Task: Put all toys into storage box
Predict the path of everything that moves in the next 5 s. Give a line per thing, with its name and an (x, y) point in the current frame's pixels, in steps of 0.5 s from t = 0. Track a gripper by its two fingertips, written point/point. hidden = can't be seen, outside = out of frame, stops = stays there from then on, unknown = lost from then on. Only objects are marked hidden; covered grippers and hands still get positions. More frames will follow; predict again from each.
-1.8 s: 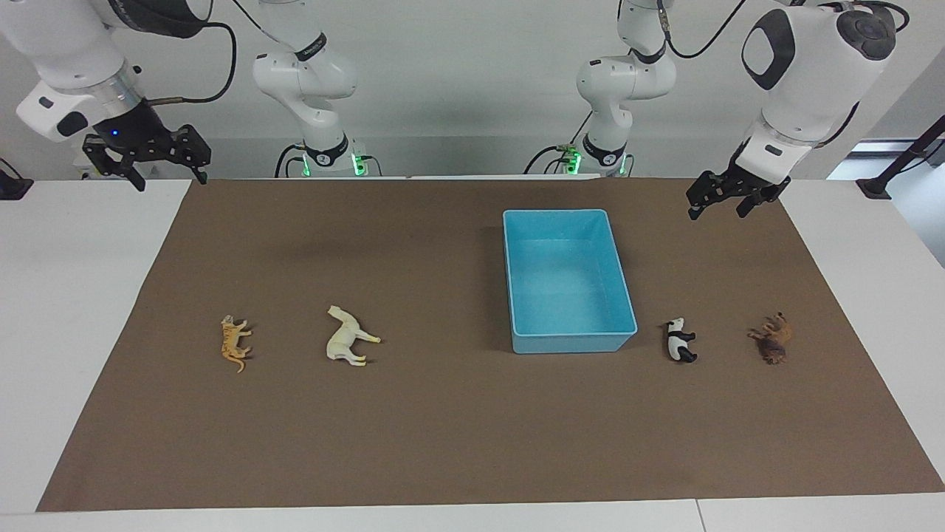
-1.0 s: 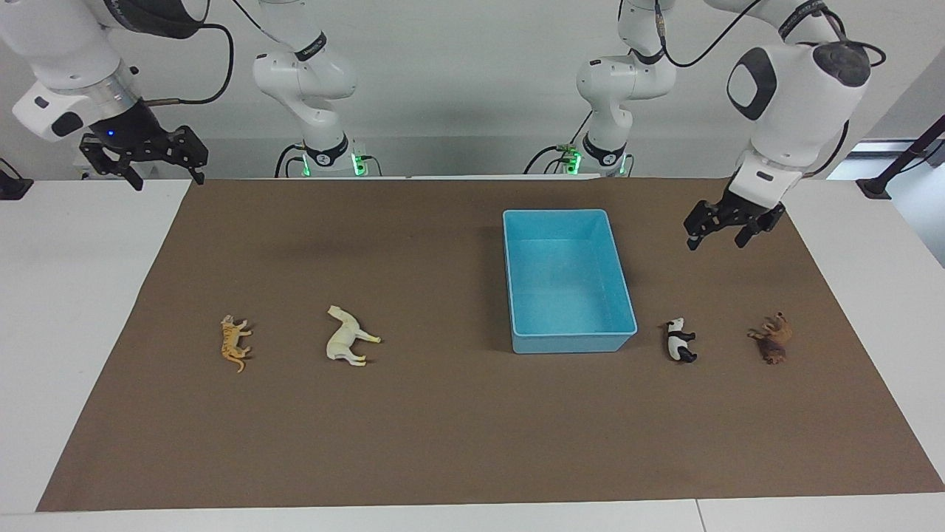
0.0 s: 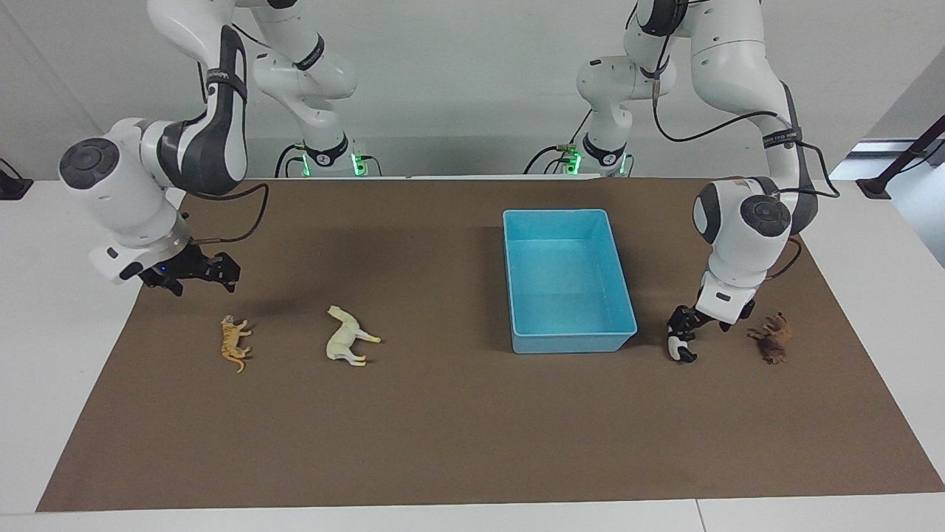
orange toy tiger: (233, 340) (233, 340) (233, 340) (232, 342) (237, 344) (225, 324) (209, 295) (208, 287) (207, 285) (258, 284) (415, 245)
black and white toy panda: (679, 341) (679, 341) (679, 341) (679, 341) (682, 341) (684, 341) (698, 337) (667, 327) (579, 320) (545, 318) (545, 318)
robot's left gripper: (684, 338)/(724, 329) (678, 343)/(717, 334) (671, 349)/(710, 340) (667, 351)/(706, 343) (668, 352)/(701, 345) (674, 353)/(694, 348) (689, 351)/(710, 345) (665, 326)/(687, 319) (571, 296)/(603, 287) (612, 307)/(654, 294) (721, 322)/(767, 317)
robot's right gripper: (181, 294)/(230, 291) (197, 322)/(243, 318) (205, 341)/(250, 334) (209, 344)/(252, 336) (231, 347)/(246, 345) (221, 329)/(236, 327) (197, 288)/(214, 286) (198, 281)/(216, 278) (197, 280)/(215, 277) (229, 279)/(247, 279) (398, 247)/(414, 249)

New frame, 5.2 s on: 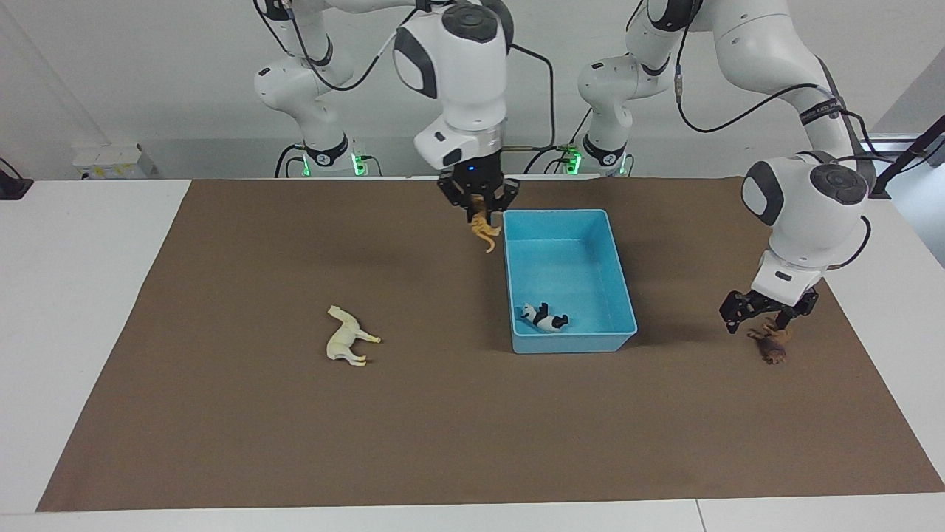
orange toy tiger: (483, 225) (537, 238) (552, 264) (548, 272) stops
cream toy horse: (347, 337) (347, 337) (347, 337) (347, 337) (347, 337) (347, 337) (347, 337) (347, 338) (349, 338) (332, 298) (326, 290)
brown toy lion: (772, 340) (772, 340) (772, 340) (772, 340) (773, 342) (771, 342) (768, 340) (768, 340) (769, 341) (777, 337) (672, 304)
robot's left gripper: (735, 329)/(780, 325) (768, 345)/(812, 343) (766, 341)/(812, 349) (757, 322)/(799, 336) (750, 321)/(792, 336) (750, 323)/(792, 338) (752, 328)/(794, 342) (751, 332)/(785, 343) (763, 333)/(780, 336) (770, 329)/(787, 330) (653, 299)/(667, 293)
robot's right gripper: (467, 223)/(483, 225) (543, 238)/(557, 240) (533, 236)/(563, 244) (457, 245)/(500, 263) (321, 308)/(362, 331) (318, 326)/(358, 340) (320, 336)/(359, 348) (325, 344)/(362, 352) (336, 343)/(355, 347) (316, 299)/(339, 305) (311, 292)/(334, 298)

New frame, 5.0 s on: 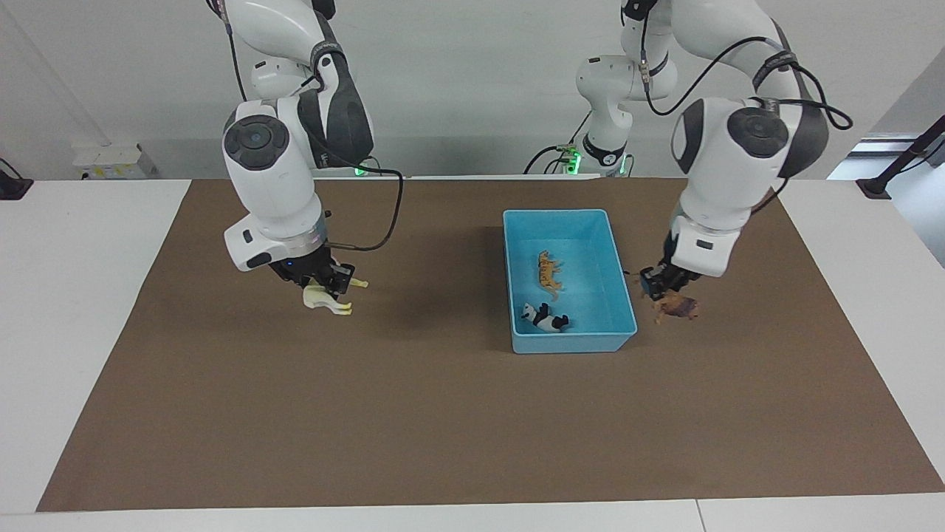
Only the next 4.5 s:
cream toy horse: (326, 290) (326, 290) (343, 287) (482, 247) (569, 245) (555, 261) (546, 267) stops
brown toy lion: (675, 304) (589, 297) (550, 293) (549, 293) (549, 293) (553, 298) stops
robot's left gripper: (658, 300)/(672, 294) (570, 278)/(590, 268) (596, 280)/(634, 264) (726, 264)/(772, 256) (725, 213)/(772, 205) (720, 213)/(768, 206) (722, 216)/(770, 209) (720, 218)/(768, 211) stops
robot's right gripper: (311, 292)/(334, 298) (311, 292)/(334, 298) (322, 291)/(345, 296) (491, 243)/(514, 246) (554, 255)/(576, 257) (535, 250)/(577, 258) (392, 263)/(440, 276) (206, 305)/(261, 306) (164, 234)/(218, 233) (162, 186)/(215, 181)

